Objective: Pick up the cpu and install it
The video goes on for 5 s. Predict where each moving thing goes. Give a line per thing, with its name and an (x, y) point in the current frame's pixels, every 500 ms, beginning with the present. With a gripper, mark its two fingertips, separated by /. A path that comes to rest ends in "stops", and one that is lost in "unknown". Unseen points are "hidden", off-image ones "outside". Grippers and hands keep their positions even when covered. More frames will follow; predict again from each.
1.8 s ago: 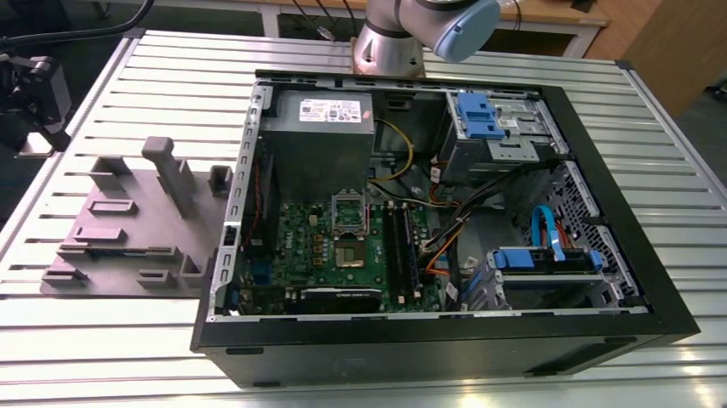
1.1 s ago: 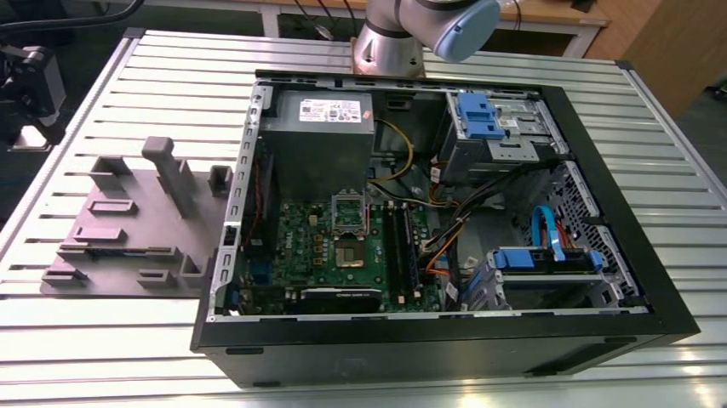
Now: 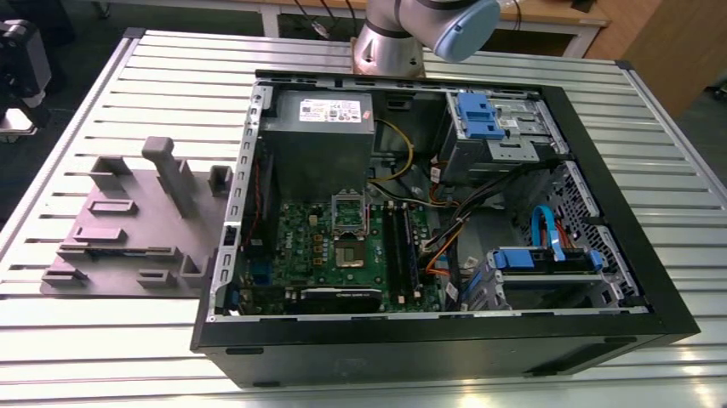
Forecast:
silver square CPU: (16, 121) (15, 120) (16, 119) (19, 119) (25, 120) (31, 120) (37, 120) (44, 120) (52, 120) (63, 120) (70, 120)
gripper: (46, 134)/(7, 136) (46, 134)/(7, 136) (47, 133)/(8, 135) (50, 133)/(11, 135) (54, 134)/(16, 136) (59, 134)/(21, 136) (66, 134)/(27, 136) (74, 134)/(35, 136) (82, 134)/(43, 136) (91, 134)/(53, 136) (98, 134)/(60, 136)

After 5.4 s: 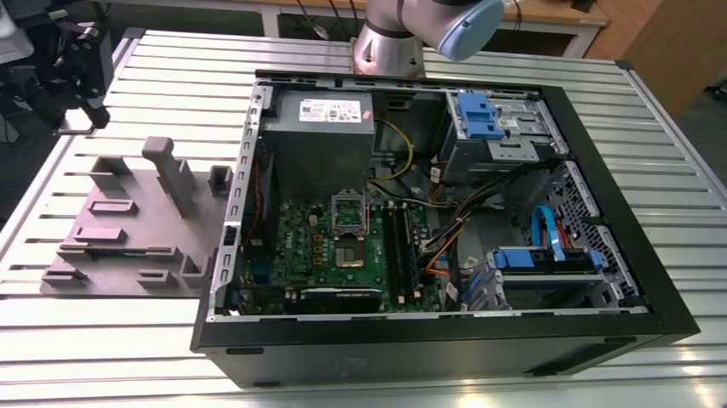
silver square CPU: (76, 120) (83, 121) (90, 122) (99, 122) (109, 122) (122, 122) (131, 123) (138, 124) (144, 124) (151, 124) (156, 124)
gripper: (104, 134)/(66, 136) (111, 134)/(73, 136) (118, 134)/(80, 136) (127, 134)/(90, 136) (138, 134)/(100, 136) (150, 134)/(112, 136) (158, 134)/(121, 136) (164, 134)/(127, 136) (171, 134)/(133, 136) (176, 134)/(139, 136) (180, 134)/(143, 136)

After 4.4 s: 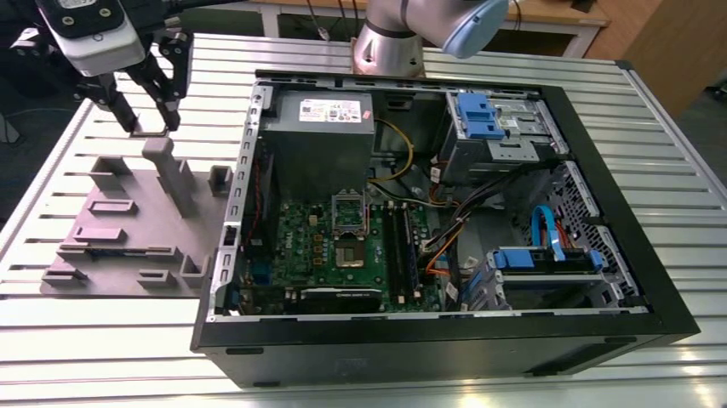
silver square CPU: (150, 124) (155, 124) (161, 124) (167, 124) (174, 125) (178, 125) (184, 125) (189, 125) (195, 125) (201, 125) (208, 126)
gripper: (175, 134)/(138, 136) (179, 134)/(142, 136) (185, 134)/(148, 136) (191, 134)/(155, 136) (197, 135)/(161, 136) (203, 135)/(166, 136) (208, 135)/(171, 136) (212, 135)/(175, 137) (218, 135)/(181, 137) (224, 135)/(187, 137) (231, 135)/(195, 137)

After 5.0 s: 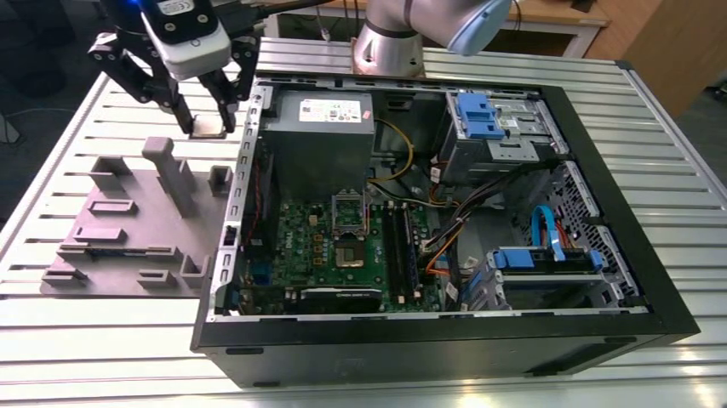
silver square CPU: (208, 126) (217, 126) (227, 126) (236, 126) (249, 126) (262, 127) (275, 128) (285, 128) (293, 129) (301, 129) (309, 129)
gripper: (231, 135)/(195, 137) (240, 135)/(203, 137) (253, 135)/(217, 137) (261, 135)/(225, 137) (272, 135)/(236, 137) (284, 135)/(248, 137) (297, 135)/(262, 137) (308, 135)/(273, 137) (318, 135)/(283, 137) (329, 136)/(294, 137) (333, 136)/(298, 137)

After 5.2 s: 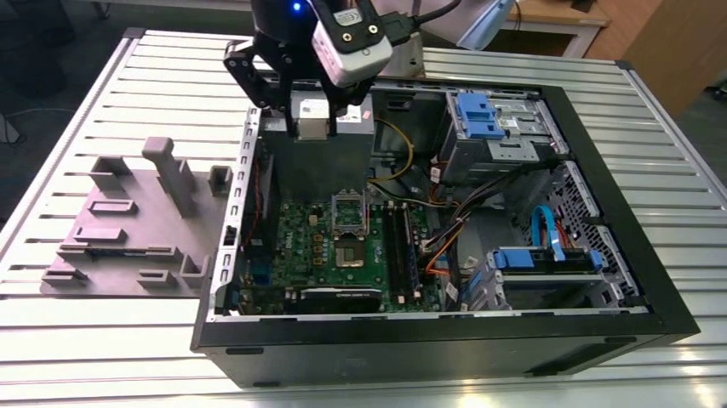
silver square CPU: (312, 129) (313, 133) (315, 142) (321, 148) (328, 153) (334, 160) (338, 167) (342, 173) (346, 179) (350, 183) (350, 183)
gripper: (333, 136)/(298, 137) (333, 139)/(298, 141) (336, 148)/(301, 150) (341, 154)/(307, 155) (349, 158)/(316, 160) (355, 164)/(322, 166) (359, 172)/(326, 174) (362, 179)/(329, 180) (366, 185)/(334, 186) (370, 188)/(338, 189) (370, 189)/(338, 191)

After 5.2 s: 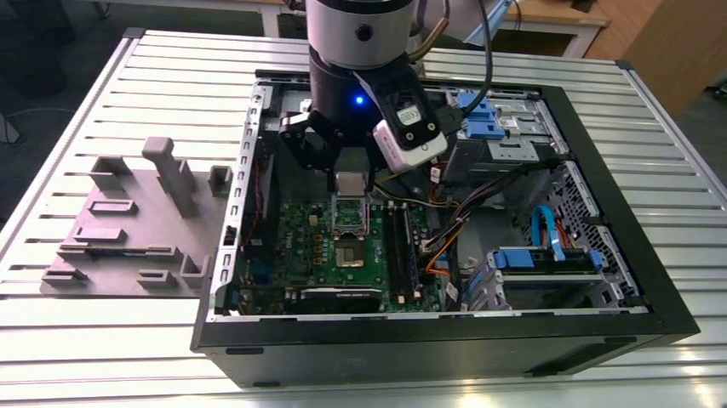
silver square CPU: (350, 184) (350, 185) (350, 187) (350, 189) (350, 189) (350, 192) (350, 194) (349, 198) (349, 201) (349, 204) (349, 209)
gripper: (370, 189)/(338, 191) (370, 189)/(338, 191) (370, 191)/(338, 193) (370, 195)/(338, 196) (370, 195)/(338, 197) (370, 197)/(338, 198) (370, 199)/(338, 201) (370, 202)/(338, 203) (370, 205)/(338, 207) (369, 210)/(338, 211) (368, 215)/(338, 216)

